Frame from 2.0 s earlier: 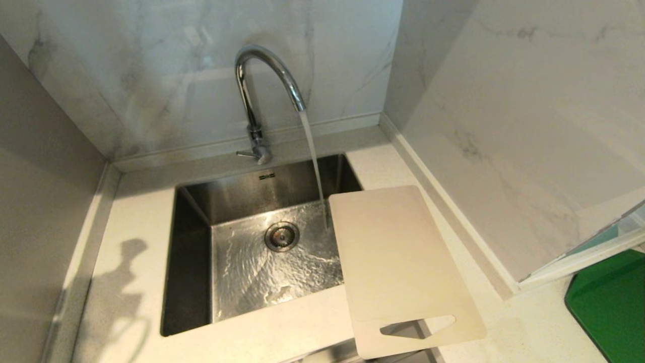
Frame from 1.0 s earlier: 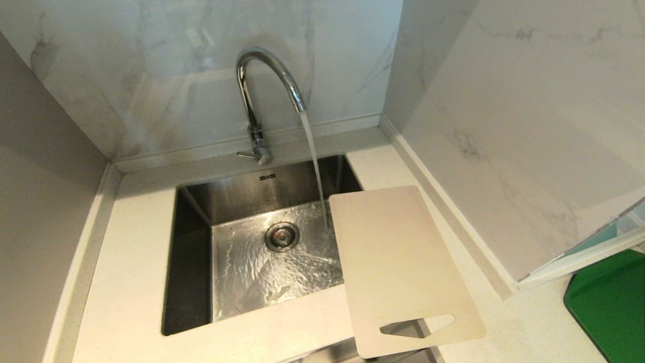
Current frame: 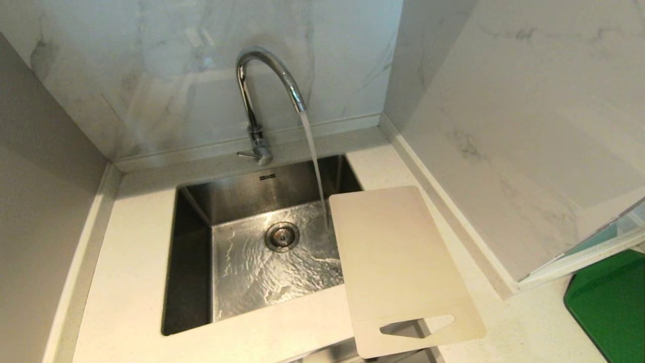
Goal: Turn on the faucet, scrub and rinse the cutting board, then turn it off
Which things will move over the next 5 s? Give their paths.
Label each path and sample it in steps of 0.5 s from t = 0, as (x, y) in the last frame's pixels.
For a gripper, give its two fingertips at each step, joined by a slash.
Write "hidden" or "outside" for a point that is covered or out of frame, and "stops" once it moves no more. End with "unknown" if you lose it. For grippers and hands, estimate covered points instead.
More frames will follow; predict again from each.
robot's right gripper: outside outside outside (552, 338)/(565, 322) outside/(507, 346) outside outside/(460, 358) outside outside/(428, 361) outside/(429, 332) outside/(427, 335)

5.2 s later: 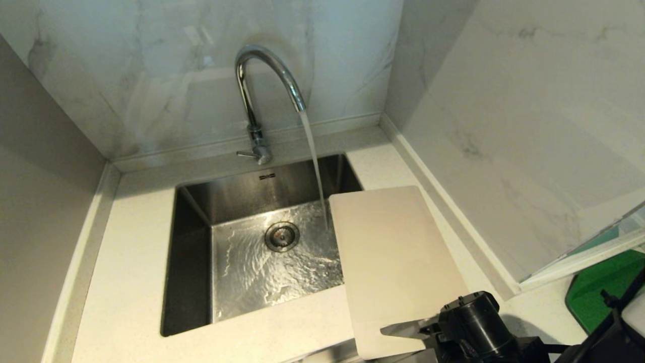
beige cutting board: (399, 270) (399, 270) (399, 269) (400, 271) (403, 282) (407, 283) (410, 279) (413, 276) (418, 272) (422, 271) (426, 270)
robot's right gripper: outside/(425, 334) outside/(422, 325) outside/(418, 335) outside/(414, 339) outside/(419, 357) outside/(424, 359) outside/(428, 353) (433, 350)/(431, 340) (445, 338)/(442, 328) (458, 324)/(455, 316) (465, 316)/(461, 309)

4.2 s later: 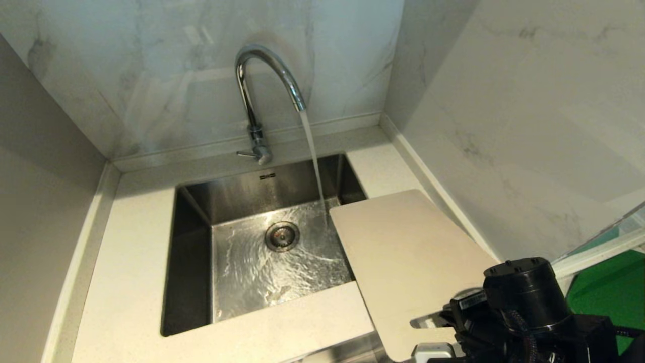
beige cutting board: (420, 271) (424, 270) (427, 270) (432, 265) (437, 259) (443, 252) (447, 249) (445, 268) (425, 282) (418, 280) (395, 284)
robot's right gripper: (450, 329)/(447, 321) (460, 321)/(457, 313) (466, 314)/(464, 307) (471, 307)/(468, 301) (476, 299)/(474, 293) (474, 280)/(472, 274) (474, 270)/(473, 264) (483, 287)/(480, 280) (477, 300)/(474, 293) (470, 296)/(467, 289) (452, 298)/(449, 291)

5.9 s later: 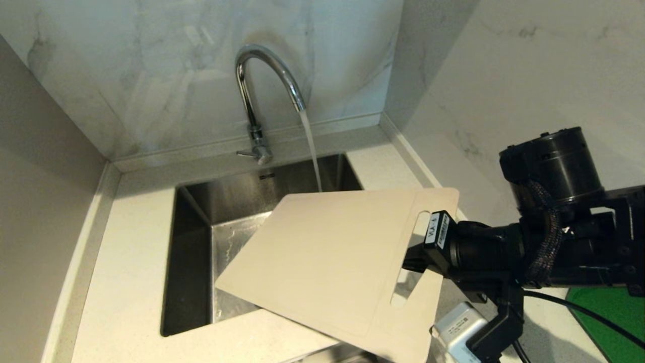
beige cutting board: (352, 268) (328, 244) (313, 230) (307, 231) (304, 234) (305, 238) (305, 226) (309, 217) (309, 209) stops
robot's right gripper: (402, 263)/(398, 259) (383, 238)/(379, 235) (365, 224)/(361, 221) (358, 226)/(354, 223) (354, 225)/(350, 223) (353, 228)/(350, 226) (349, 217)/(346, 216) (355, 211)/(352, 209) (352, 204)/(349, 203) stops

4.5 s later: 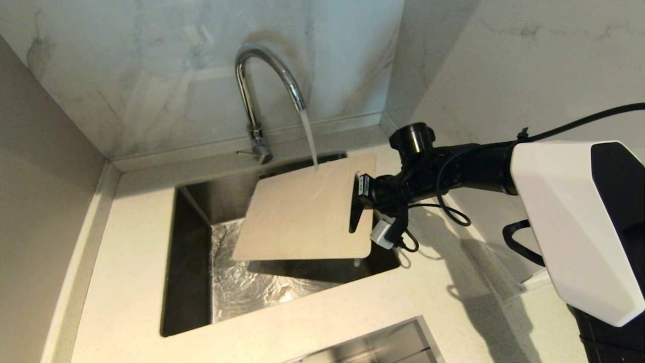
beige cutting board: (308, 211) (305, 209) (301, 208) (284, 219) (270, 220) (260, 218) (256, 217) (256, 218) (258, 225) (261, 228) (263, 231)
yellow and green sponge: hidden hidden hidden hidden hidden hidden hidden (52, 86) (150, 128) (233, 161) (260, 169)
robot's left gripper: outside outside outside outside outside outside outside (25, 81)/(27, 81) (157, 141)/(158, 140) (238, 170)/(239, 169) (278, 182)/(278, 182)
robot's right gripper: (351, 207)/(348, 205) (347, 203)/(344, 201) (342, 205)/(340, 203) (329, 214)/(326, 213) (324, 214)/(320, 212) (311, 209)/(308, 206) (311, 208)/(307, 206) (312, 210)/(308, 208) (313, 215)/(310, 213) (317, 216)/(313, 214) (319, 217)/(315, 215)

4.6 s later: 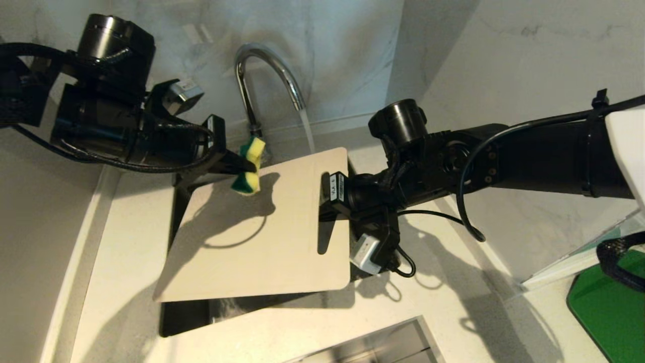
beige cutting board: (262, 229) (264, 231) (265, 234) (269, 235) (275, 236) (281, 236) (279, 234) (274, 232) (271, 231) (276, 230) (279, 229)
yellow and green sponge: (249, 166) (263, 170) (277, 173) (268, 183) (243, 197) (218, 211) (209, 205) (248, 214) (263, 225) (232, 237) (211, 245)
robot's left gripper: (250, 174)/(251, 174) (280, 179)/(281, 178) (281, 177)/(282, 177) (272, 187)/(273, 186) (244, 203)/(245, 203) (216, 216)/(217, 216) (204, 212)/(205, 212) (253, 217)/(253, 217) (264, 231)/(265, 231) (233, 242)/(233, 242) (193, 257)/(193, 257)

